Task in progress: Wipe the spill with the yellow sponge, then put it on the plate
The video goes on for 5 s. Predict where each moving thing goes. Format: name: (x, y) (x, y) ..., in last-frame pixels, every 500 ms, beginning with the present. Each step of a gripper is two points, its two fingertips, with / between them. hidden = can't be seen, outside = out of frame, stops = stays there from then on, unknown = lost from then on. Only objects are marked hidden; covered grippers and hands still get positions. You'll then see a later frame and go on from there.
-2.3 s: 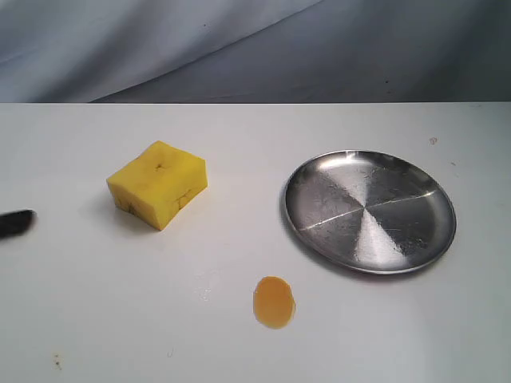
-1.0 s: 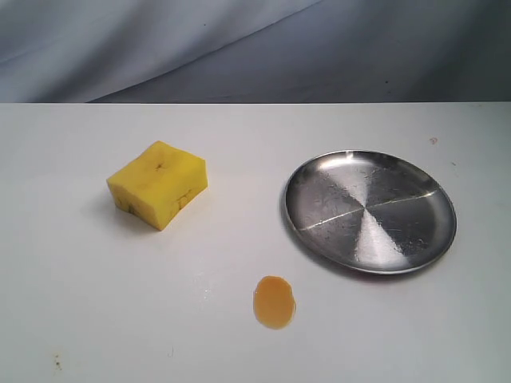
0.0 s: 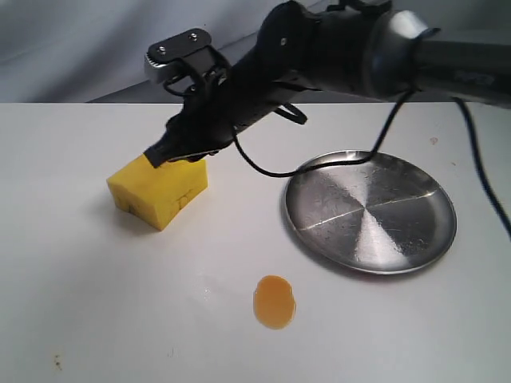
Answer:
yellow sponge: (157, 184) (173, 190) (189, 195) (255, 244) (310, 307) (293, 308) (247, 271) (263, 294) (260, 290) (225, 279) (246, 306)
robot's right gripper: (162, 152)/(180, 142) (148, 178)/(198, 185) (190, 187)/(194, 187) (250, 219)/(255, 216) (333, 329)/(337, 325) (285, 307)/(288, 305) (229, 253)/(232, 251) (251, 284)/(253, 282) (288, 313)/(291, 311) (222, 247)/(225, 246) (235, 311)/(238, 309)

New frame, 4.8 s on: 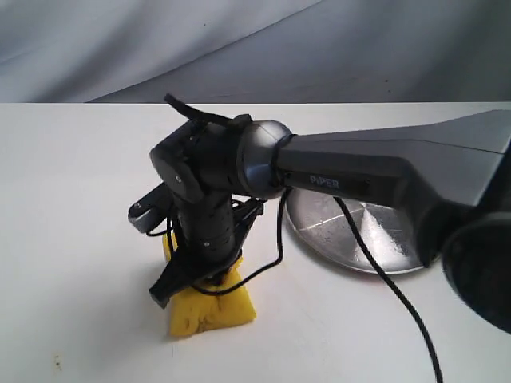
yellow sponge: (207, 287) (306, 335) (320, 290) (246, 259) (329, 224) (396, 195) (400, 192) stops
robot's right gripper: (210, 286)/(213, 283) (311, 329)/(313, 326) (327, 284)/(330, 282) (242, 267)/(245, 266) (335, 309)/(338, 307) (411, 164)/(414, 162) (388, 155)/(399, 152) (377, 145)/(420, 136) (482, 95)/(487, 96) outside outside

